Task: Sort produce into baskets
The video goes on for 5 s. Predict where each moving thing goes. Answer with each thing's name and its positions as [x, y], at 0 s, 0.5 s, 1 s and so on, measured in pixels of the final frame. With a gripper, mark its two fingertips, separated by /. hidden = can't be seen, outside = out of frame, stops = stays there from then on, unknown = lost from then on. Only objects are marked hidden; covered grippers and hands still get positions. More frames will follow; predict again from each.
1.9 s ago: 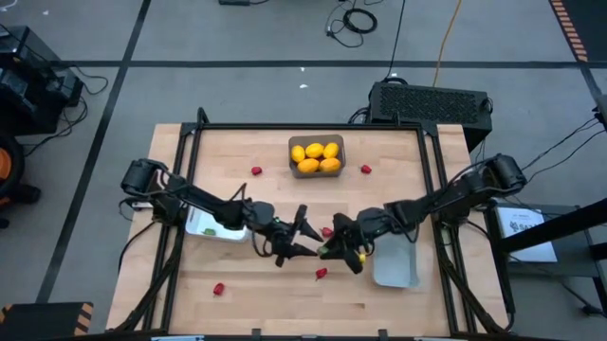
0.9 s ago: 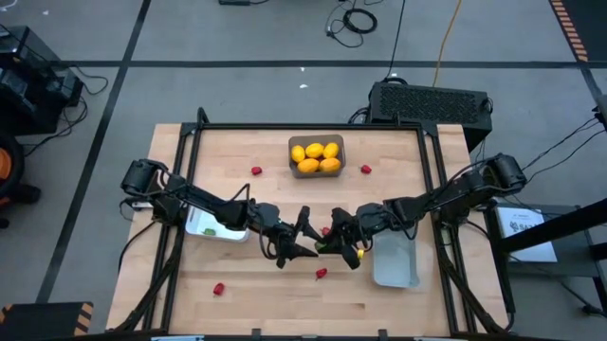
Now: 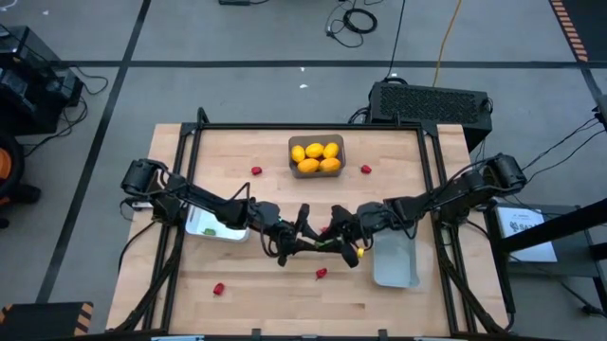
small green pepper: [319, 244] [295, 233] hidden hidden hidden hidden [231, 234] stops
robot's left gripper: [324, 244]/[320, 250] [300, 230]/[297, 237] [245, 214]/[245, 222] [224, 211]/[227, 219] [226, 211]/[231, 224] [282, 200]/[284, 217] [277, 175]/[284, 190] stops
robot's right gripper: [316, 250]/[315, 242] [313, 236]/[312, 224] [313, 226]/[312, 214] [314, 227]/[313, 215] [316, 229]/[316, 217] [325, 229]/[326, 217] [331, 228]/[333, 216] [326, 237]/[327, 226] [319, 233]/[324, 222] [315, 223]/[324, 215] [315, 229]/[324, 222]

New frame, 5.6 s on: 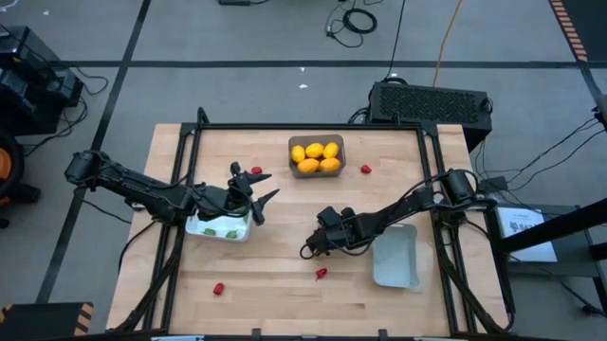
robot's right gripper: [315, 231]/[324, 224] [317, 229]/[320, 226] [352, 231]/[356, 226] [380, 242]/[384, 238] [383, 242]/[390, 234] [363, 258]/[367, 245] [332, 283]/[328, 268] [322, 280]/[318, 267] [321, 278]/[316, 265] [321, 272]/[318, 266] [323, 270]/[321, 265]

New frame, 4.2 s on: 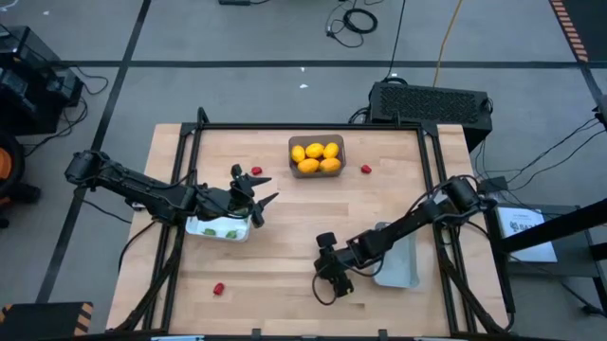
robot's left gripper: [272, 179]/[279, 193] [266, 179]/[272, 193] [264, 177]/[271, 191] [265, 177]/[271, 191] [265, 177]/[271, 191] [265, 178]/[272, 192] [266, 180]/[272, 194] [266, 181]/[273, 195] [269, 186]/[274, 201] [260, 190]/[266, 203] [257, 191]/[263, 204]
robot's right gripper: [320, 276]/[317, 264] [332, 265]/[331, 261] [321, 274]/[317, 265] [323, 276]/[317, 262] [326, 268]/[325, 263] [366, 249]/[365, 245] [395, 245]/[397, 239] [391, 250]/[394, 239] [342, 265]/[342, 252] [284, 282]/[280, 269] [244, 286]/[238, 274]

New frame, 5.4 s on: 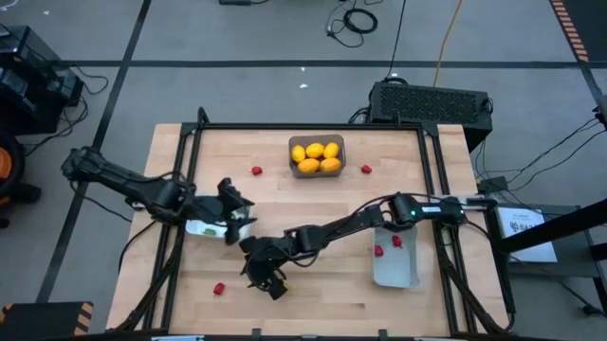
small red pepper: [219, 289] [219, 289] [219, 289] hidden hidden hidden hidden hidden hidden [335, 250] [375, 245]
robot's left gripper: [255, 204]/[258, 218] [210, 244]/[215, 257] [206, 275]/[214, 287] [210, 281]/[219, 292] [211, 287]/[222, 295] [214, 290]/[225, 299] [220, 288]/[226, 295] [227, 287]/[229, 291] [278, 273]/[278, 279] [334, 246]/[333, 252] [387, 241]/[388, 247]
robot's right gripper: [247, 286]/[241, 275] [265, 298]/[258, 287] [280, 299]/[274, 289] [280, 298]/[274, 287] [280, 298]/[274, 287] [280, 298]/[274, 287] [283, 296]/[277, 286] [305, 285]/[300, 274] [332, 252]/[330, 242] [384, 221]/[387, 214] [399, 208]/[403, 203]

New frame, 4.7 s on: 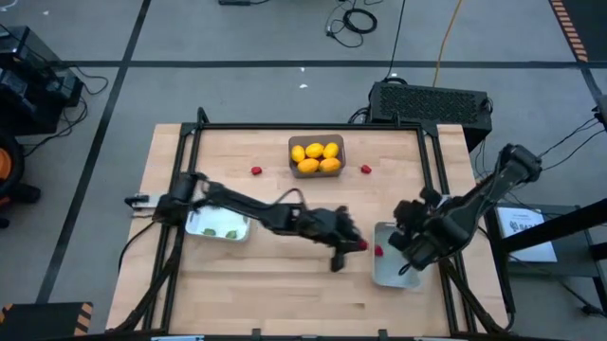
small red pepper: [362, 245] [384, 245] [384, 262] stops
robot's left gripper: [363, 243]/[363, 250] [388, 241]/[388, 248] [377, 228]/[377, 245] [301, 173]/[301, 191] [251, 151]/[257, 166] [256, 158]/[259, 171] [257, 161]/[261, 173] [256, 165]/[260, 176] [257, 169]/[259, 175] [276, 181]/[277, 184] [327, 220]/[326, 224]
robot's right gripper: [395, 212]/[399, 206] [399, 209]/[403, 203] [397, 211]/[401, 206] [391, 217]/[395, 211] [382, 226]/[385, 219] stops

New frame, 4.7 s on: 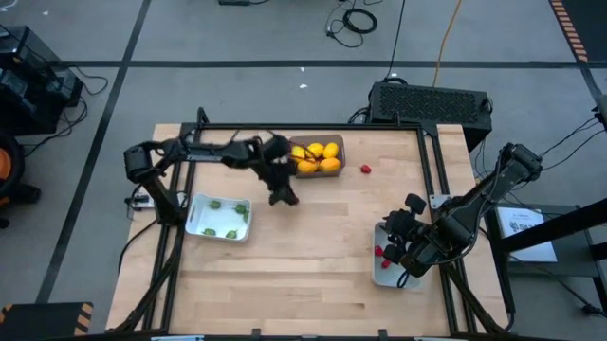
robot's left gripper: [294, 200]/[294, 203] [346, 234]/[345, 239] [390, 249]/[389, 254] [392, 250]/[390, 258] [384, 239]/[381, 251] [308, 212]/[306, 225] [265, 180]/[267, 193] [240, 162]/[243, 171] [231, 154]/[236, 161] [239, 162]/[243, 171] [243, 159]/[246, 168]
robot's right gripper: [380, 225]/[383, 218] [379, 221]/[382, 215] [376, 216]/[379, 209] [377, 215]/[381, 209] [378, 215]/[381, 208] [377, 215]/[381, 209] [374, 189]/[379, 182] [363, 172]/[370, 162] [362, 175]/[370, 162] [356, 174]/[365, 162] [361, 179]/[369, 169]

